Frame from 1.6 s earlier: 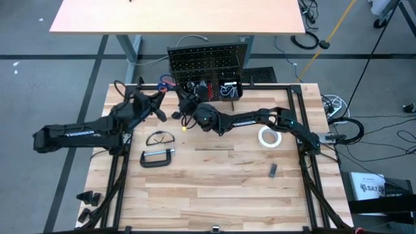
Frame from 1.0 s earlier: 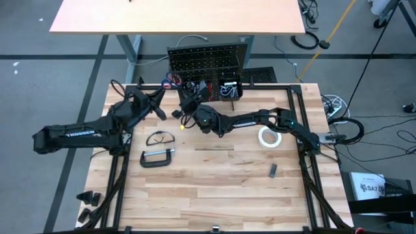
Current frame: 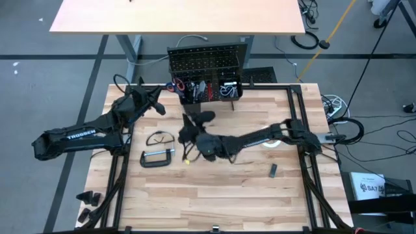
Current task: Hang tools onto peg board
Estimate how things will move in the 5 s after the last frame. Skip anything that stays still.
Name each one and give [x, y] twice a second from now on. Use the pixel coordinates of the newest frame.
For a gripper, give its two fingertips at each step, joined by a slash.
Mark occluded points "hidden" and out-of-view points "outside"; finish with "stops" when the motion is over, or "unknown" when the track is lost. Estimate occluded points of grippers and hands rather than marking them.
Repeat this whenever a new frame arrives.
robot's left gripper: [162, 87]/[162, 87] [163, 83]/[163, 83] [171, 84]/[171, 84] [182, 96]/[182, 96] [179, 95]/[179, 95] [174, 100]/[174, 100] [181, 130]/[181, 130] [181, 139]/[181, 139] [183, 141]/[183, 141] [192, 141]/[191, 147] [194, 151]/[191, 158]
robot's right gripper: [185, 113]/[188, 109] [222, 134]/[222, 134] [231, 131]/[231, 131] [232, 130]/[232, 130] [232, 130]/[232, 130] [238, 137]/[238, 137] [238, 164]/[238, 164] [248, 179]/[250, 178] [262, 178]/[272, 176] [266, 175]/[278, 172] [266, 169]/[279, 168]

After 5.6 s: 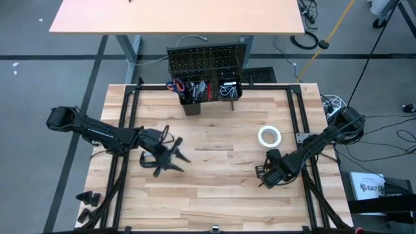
small gray tool: hidden hidden hidden [238, 146] [233, 125] hidden hidden hidden [225, 88] stops
robot's left gripper: [189, 164]/[185, 170] [189, 162]/[187, 165] [189, 163]/[188, 166] [190, 172]/[188, 175] [191, 170]/[189, 173] [191, 170]/[189, 173] [191, 170]/[189, 173] [191, 170]/[189, 173] [191, 170]/[189, 173] [191, 169]/[189, 172] [180, 159]/[178, 163]
robot's right gripper: [268, 171]/[272, 170] [261, 169]/[264, 167] [250, 162]/[253, 160] [236, 148]/[239, 144] [230, 123]/[233, 120] [229, 100]/[233, 97] [231, 87]/[234, 84] [231, 85]/[236, 82] [228, 90]/[236, 84] [237, 115]/[244, 107] [250, 137]/[256, 129]

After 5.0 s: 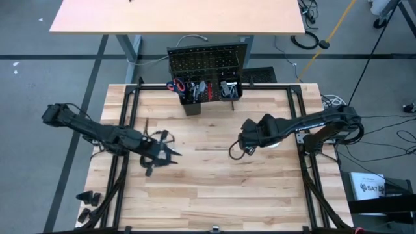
white tape roll: [270, 136] [270, 136] [270, 136] [268, 135] [249, 133] [233, 123] [224, 115] [224, 106] [225, 99] stops
robot's left gripper: [180, 159]/[178, 163] [174, 143]/[174, 147] [174, 143]/[174, 147] [174, 149]/[174, 153] [177, 151]/[176, 155] stops
robot's right gripper: [250, 137]/[256, 129] [258, 144]/[264, 137] [258, 144]/[264, 137] [258, 147]/[263, 142] [246, 143]/[248, 141] [223, 129]/[225, 127] [210, 119]/[212, 117] [214, 110]/[217, 108] [216, 102]/[219, 100] [214, 102]/[217, 101] [217, 98]/[219, 97]

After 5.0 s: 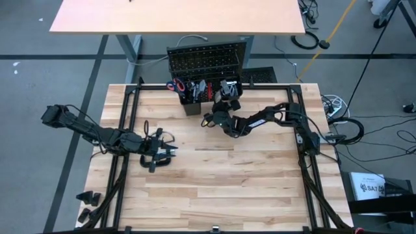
robot's right gripper: [217, 98]/[219, 97] [215, 99]/[220, 97] [214, 101]/[219, 98] [214, 102]/[219, 99] [215, 102]/[219, 99] [215, 105]/[219, 101] [215, 102]/[219, 98] [213, 100]/[217, 96] [213, 101]/[217, 98] [213, 105]/[218, 99] [212, 109]/[218, 102]

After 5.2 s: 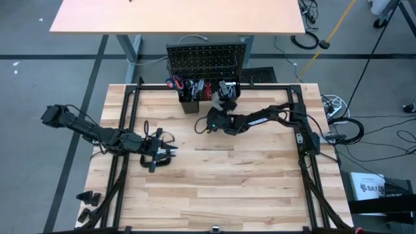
black C-clamp: [157, 158] [157, 158] [157, 158] [157, 158] [157, 158] [157, 158] [162, 161] [169, 167] [174, 171] [176, 173] [177, 171]
robot's left gripper: [177, 152]/[176, 156] [177, 152]/[176, 156] [173, 154]/[173, 157] [163, 150]/[164, 153] [162, 154]/[162, 157] [162, 152]/[162, 155] [164, 154]/[164, 154] [181, 164]/[181, 164] [177, 149]/[177, 149] [170, 134]/[170, 134] [170, 134]/[170, 134]
robot's right gripper: [213, 112]/[219, 104] [213, 138]/[218, 128] [212, 174]/[215, 160] [211, 180]/[211, 167] [211, 177]/[211, 165] [213, 177]/[213, 164] [215, 175]/[216, 163] [215, 174]/[216, 162] [191, 176]/[190, 164] [178, 169]/[176, 158] [180, 164]/[180, 156]

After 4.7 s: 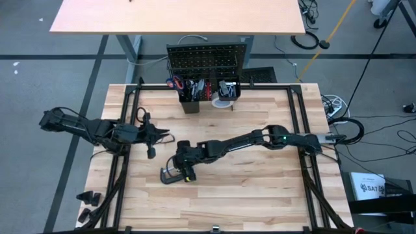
black C-clamp: [176, 173] [178, 169] [186, 166] [188, 138] [190, 88] [194, 47] [198, 46] [199, 49] [204, 56] [207, 59] [211, 60]
robot's left gripper: [169, 134]/[169, 134] [170, 134]/[170, 134] [163, 125]/[163, 125] [154, 117]/[154, 117] [157, 121]/[157, 121] stops
robot's right gripper: [177, 170]/[175, 160] [185, 162]/[185, 158] [193, 161]/[193, 160] [196, 143]/[196, 141] [203, 79]/[204, 77] [212, 36]/[213, 35] [206, 43]/[207, 42] [211, 46]/[212, 45] [211, 46]/[213, 40] [213, 48]/[214, 43] [217, 45]/[219, 41]

